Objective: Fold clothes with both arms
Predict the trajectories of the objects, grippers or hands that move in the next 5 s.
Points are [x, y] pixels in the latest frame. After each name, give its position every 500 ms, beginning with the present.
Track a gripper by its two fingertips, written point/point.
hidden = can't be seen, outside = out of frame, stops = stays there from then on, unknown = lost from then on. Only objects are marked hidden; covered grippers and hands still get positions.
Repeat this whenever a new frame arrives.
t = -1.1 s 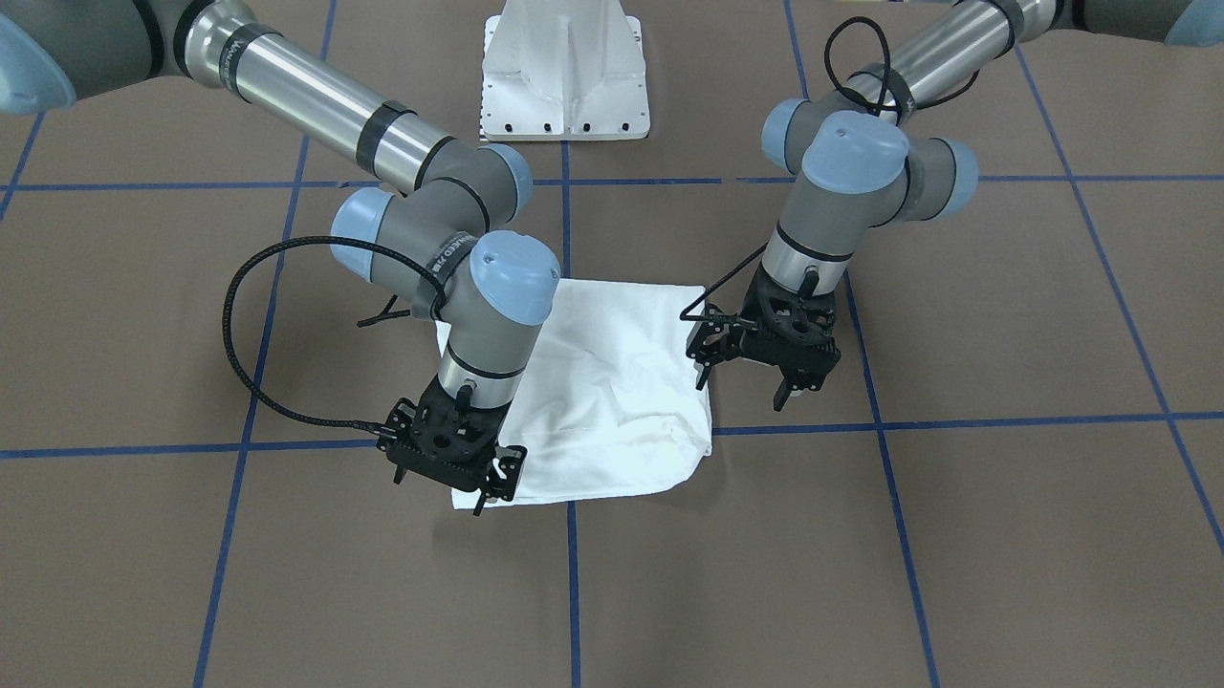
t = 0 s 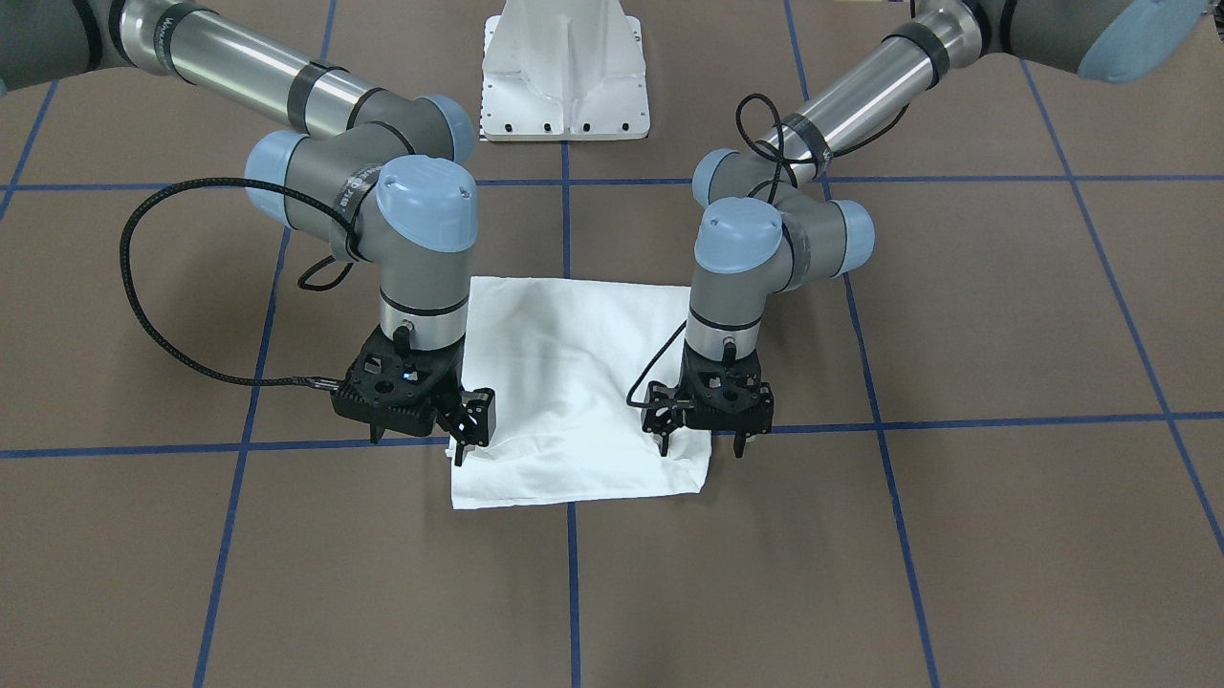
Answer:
robot's left gripper: [735, 450]/[667, 448] [842, 533]/[767, 541] [868, 515]/[787, 509] [959, 375]/[872, 353] outside/[1156, 263] outside outside outside outside stops
robot's right gripper: [458, 461]/[382, 440] [456, 458]/[381, 438] [455, 440]/[379, 424] [286, 388]/[199, 389] outside outside outside stops

